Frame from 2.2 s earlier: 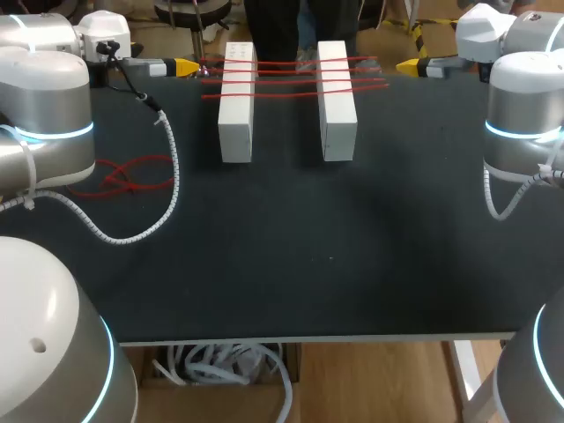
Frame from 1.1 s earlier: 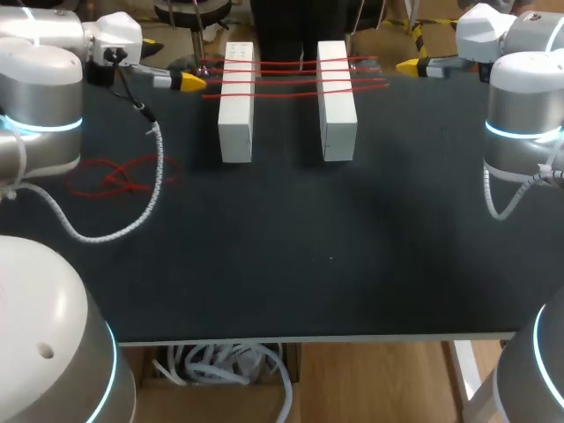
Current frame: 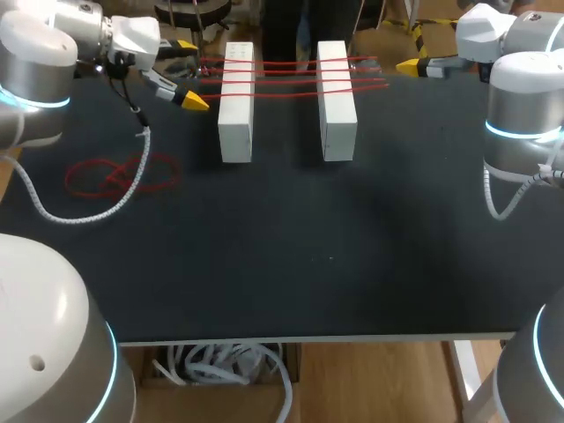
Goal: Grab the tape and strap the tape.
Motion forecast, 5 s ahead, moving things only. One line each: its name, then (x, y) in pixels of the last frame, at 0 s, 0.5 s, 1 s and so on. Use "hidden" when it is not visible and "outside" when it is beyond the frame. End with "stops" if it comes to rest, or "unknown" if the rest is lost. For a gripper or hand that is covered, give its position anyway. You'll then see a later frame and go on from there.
red cord: (295, 94) (295, 94) (295, 94) (295, 94) (295, 94) (295, 94) (296, 93) (298, 89) (300, 85) (305, 77) (304, 83)
robot's left gripper: (203, 76) (204, 91) (197, 95) (195, 92) (200, 91) (203, 93) (204, 96) (211, 87) (213, 70) (217, 60) (216, 60)

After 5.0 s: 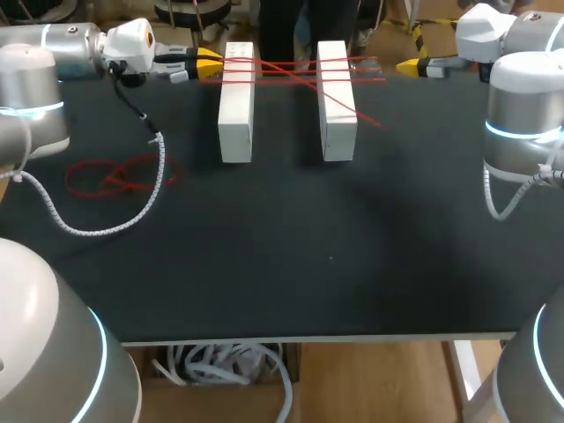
red cord: (304, 83) (314, 66) (324, 49) (330, 43) (333, 43) stops
robot's left gripper: (216, 60) (223, 46) (237, 38) stops
robot's right gripper: (427, 45) (427, 45) (427, 45) (426, 45) (427, 45) (444, 31) (454, 44) (453, 45) (450, 63) (445, 55) (443, 52)

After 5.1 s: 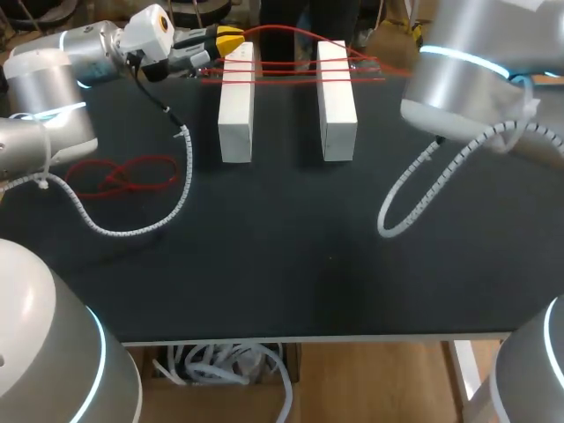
robot's right gripper: (443, 46) (447, 58) (439, 60) (424, 65) (417, 61) (413, 63) (415, 64) (418, 65) (418, 65) (421, 61) (419, 55)

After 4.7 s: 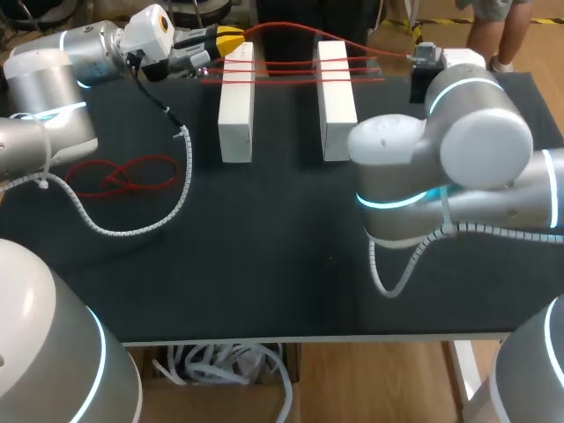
red cord: (336, 38) (337, 34) (339, 28) (340, 21) (341, 14) (341, 13) (342, 11) (342, 9) (341, 8) (339, 11) (343, 39)
robot's left gripper: (237, 35) (241, 40) (238, 26) (246, 11) (252, 5) stops
robot's right gripper: (420, 56) (419, 55) (419, 54) (419, 54) (419, 54) (419, 54) (422, 53) (419, 31) (415, 40) (412, 35) (418, 16)

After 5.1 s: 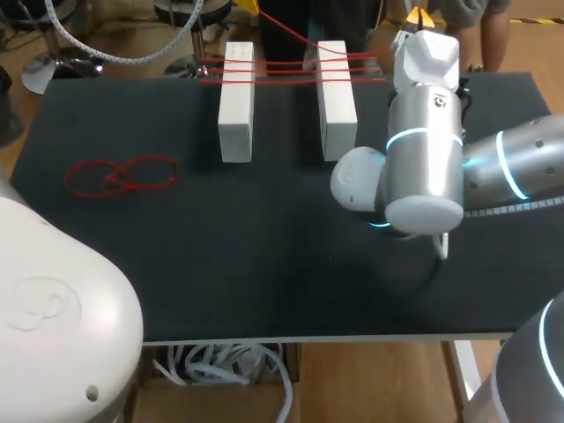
red cord: (344, 45) (345, 43) (334, 42) (330, 39) (327, 36) (322, 30) (317, 25) (315, 24) (311, 22) (308, 13) (308, 11)
robot's right gripper: (419, 16) (420, 16) outside outside outside outside outside (326, 1) outside outside outside

